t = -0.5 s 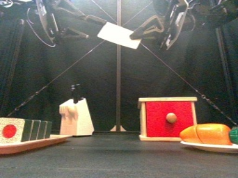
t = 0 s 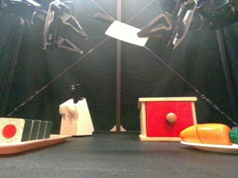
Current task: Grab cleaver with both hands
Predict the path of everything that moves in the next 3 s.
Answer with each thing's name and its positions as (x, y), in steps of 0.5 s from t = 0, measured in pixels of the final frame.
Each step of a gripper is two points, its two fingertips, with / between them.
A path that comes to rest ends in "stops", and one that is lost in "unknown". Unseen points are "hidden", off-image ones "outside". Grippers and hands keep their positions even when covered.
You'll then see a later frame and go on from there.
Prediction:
white cleaver with black handle: (124, 32) (123, 34) (117, 38) (107, 46) (92, 56) stops
left gripper: (87, 38)/(82, 53) (82, 28)/(81, 44) (77, 24)/(79, 40) (72, 28)/(77, 43) (65, 32)/(64, 44) (67, 39)/(67, 47) (68, 41)/(67, 45)
right gripper: (138, 35)/(139, 34) (136, 37)/(138, 36) (131, 41)/(133, 40) (120, 49)/(122, 48) (106, 58)/(108, 57) (106, 58)/(108, 57) (104, 59)/(106, 58)

